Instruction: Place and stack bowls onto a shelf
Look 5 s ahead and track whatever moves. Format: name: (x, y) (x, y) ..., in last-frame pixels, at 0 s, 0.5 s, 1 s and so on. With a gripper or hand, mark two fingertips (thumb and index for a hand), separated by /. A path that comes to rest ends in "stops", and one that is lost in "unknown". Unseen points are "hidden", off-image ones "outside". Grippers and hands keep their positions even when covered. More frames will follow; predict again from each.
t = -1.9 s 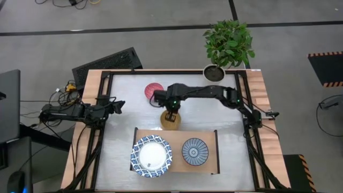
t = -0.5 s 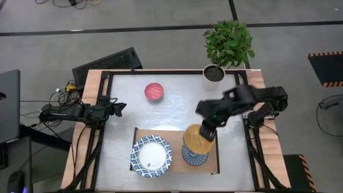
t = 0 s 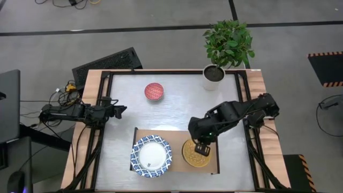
right gripper: (199, 142)/(200, 139) (199, 141)/(200, 138) (199, 140)/(200, 137) (199, 139)/(199, 136) (198, 140)/(199, 137) (198, 141)/(199, 138) (198, 141)/(198, 138) (197, 140)/(197, 134) (194, 125)/(193, 118) (183, 114)/(180, 106) (166, 104)/(162, 95)

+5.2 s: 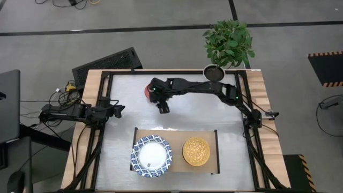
red patterned bowl: (154, 92) (154, 92) (155, 92) (157, 90) (170, 100) (189, 124) (194, 139) (197, 148) stops
right gripper: (159, 100)/(155, 91) (159, 97)/(156, 89) (159, 96)/(157, 92) (160, 95)/(159, 92) (175, 105)/(175, 103) (196, 131)/(198, 130) (201, 147)/(203, 148) (204, 156)/(206, 159) (203, 156)/(206, 159) (203, 155)/(207, 160) (210, 139)/(215, 150)

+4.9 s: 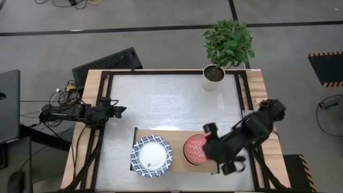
left gripper: (126, 107)/(126, 108) (128, 109)/(127, 111) (128, 101)/(127, 106) (128, 108)/(127, 112) (133, 112)/(132, 116) (136, 115)/(135, 119) stops
right gripper: (206, 146)/(212, 156) (223, 117)/(225, 127) (234, 99)/(236, 109) (228, 109)/(230, 117) (223, 115)/(225, 122) (219, 118)/(221, 126) (218, 117)/(219, 124) (216, 115)/(217, 123) stops
human hand: outside outside outside outside outside outside outside outside outside (6, 189)/(16, 178) (10, 179)/(23, 176)

